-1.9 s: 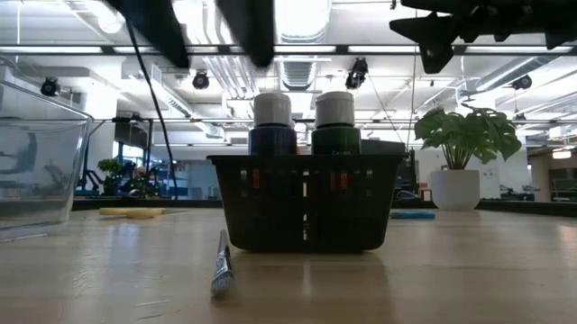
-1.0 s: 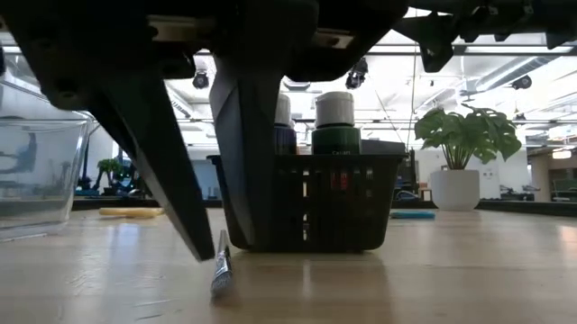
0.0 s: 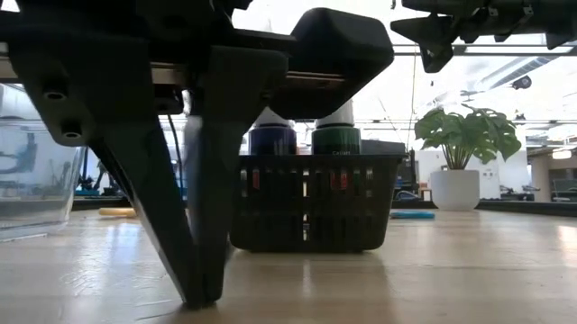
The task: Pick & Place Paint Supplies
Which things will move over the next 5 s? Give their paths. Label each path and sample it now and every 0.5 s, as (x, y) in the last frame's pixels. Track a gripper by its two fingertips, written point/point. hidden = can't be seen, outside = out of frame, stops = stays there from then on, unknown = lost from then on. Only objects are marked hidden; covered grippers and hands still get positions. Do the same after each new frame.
paintbrush: hidden (227, 218) (223, 91) (285, 46) (314, 109) hidden hidden hidden hidden hidden hidden
robot's left gripper: (217, 322)/outside (246, 223)/(245, 223) outside outside (345, 89)/(345, 89) (331, 120)/(328, 121) outside outside outside outside outside
robot's right gripper: (400, 4)/(390, 25) (401, 3)/(391, 24) (403, 0)/(391, 22) outside/(391, 21) (403, 15)/(392, 35) (399, 54)/(394, 69) (433, 64)/(423, 87) outside/(557, 34) outside outside outside

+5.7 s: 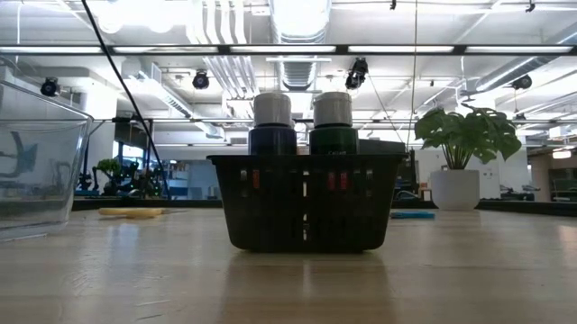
red-handled scissors: hidden hidden (573, 263) (573, 268) (572, 269) (572, 269) (572, 269) (572, 269) (543, 191) (514, 113) (474, 51)
robot's left gripper: outside outside outside outside outside outside outside outside outside (251, 30)/(234, 31) (213, 40)/(197, 35)
robot's right gripper: outside outside outside outside outside outside outside outside outside outside (505, 72)/(505, 72)

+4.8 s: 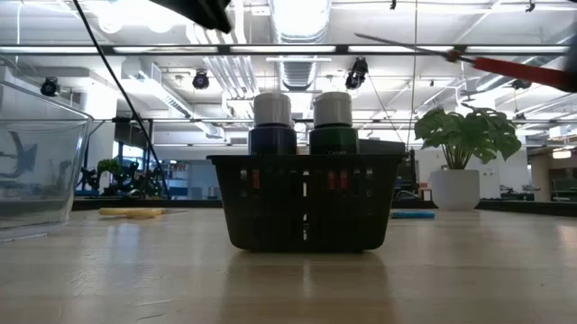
red-handled scissors: (496, 66) (440, 29) (407, 7) hidden hidden hidden hidden hidden (261, 29) hidden hidden
robot's left gripper: (232, 30)/(216, 27) (214, 37)/(197, 33) (281, 7)/(276, 7) outside outside outside outside outside outside outside outside
robot's right gripper: outside (419, 29)/(419, 29) outside outside outside outside outside outside outside outside outside

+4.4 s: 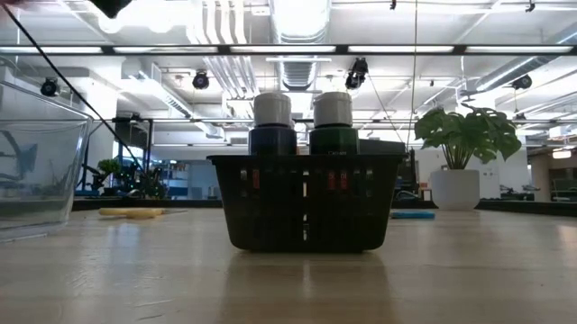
clear plastic bin: (38, 160) (34, 155) (31, 150) (31, 152) (33, 156) stops
robot's left gripper: outside outside outside outside (14, 9)/outside (167, 87)/(170, 79) (160, 157)/(168, 153) (116, 174)/(121, 173) (101, 202)/(106, 203) (110, 213)/(118, 213) (98, 222)/(99, 223)

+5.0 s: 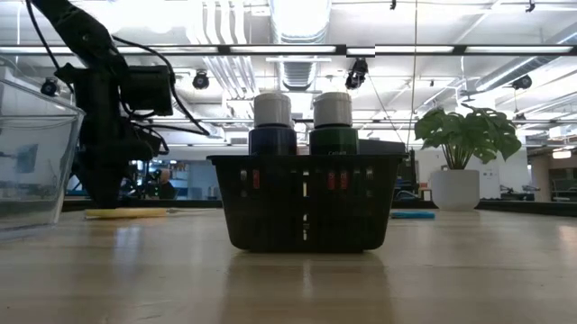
yellow-handled scissors: (133, 212) (140, 173) (107, 118) hidden hidden hidden hidden (14, 222) stops
robot's left gripper: (98, 222)/(99, 223) (124, 181)/(125, 181) (86, 131)/(87, 130) (17, 86)/(14, 83) outside outside (15, 105)/outside outside outside outside outside
robot's right gripper: outside outside outside outside outside outside outside outside (473, 100)/(463, 86) (427, 165)/(425, 167) (434, 202)/(426, 199)

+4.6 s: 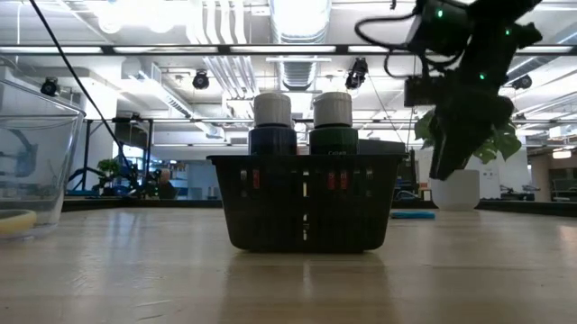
blue-handled scissors: (409, 215) (409, 215) (409, 215) (409, 215) (420, 215) (447, 180) (389, 108) (332, 44) (312, 28) stops
robot's left gripper: outside outside outside outside outside outside outside outside (264, 5)/outside (293, 46)/(299, 20) (304, 41)/(304, 40)
robot's right gripper: (434, 176)/(429, 175) (433, 207)/(426, 204) (420, 208)/(417, 206) (428, 225)/(424, 224) (441, 225)/(441, 225) (465, 187)/(465, 187) (409, 97)/(409, 97) (349, 61)/(349, 61) (330, 43)/(330, 43) stops

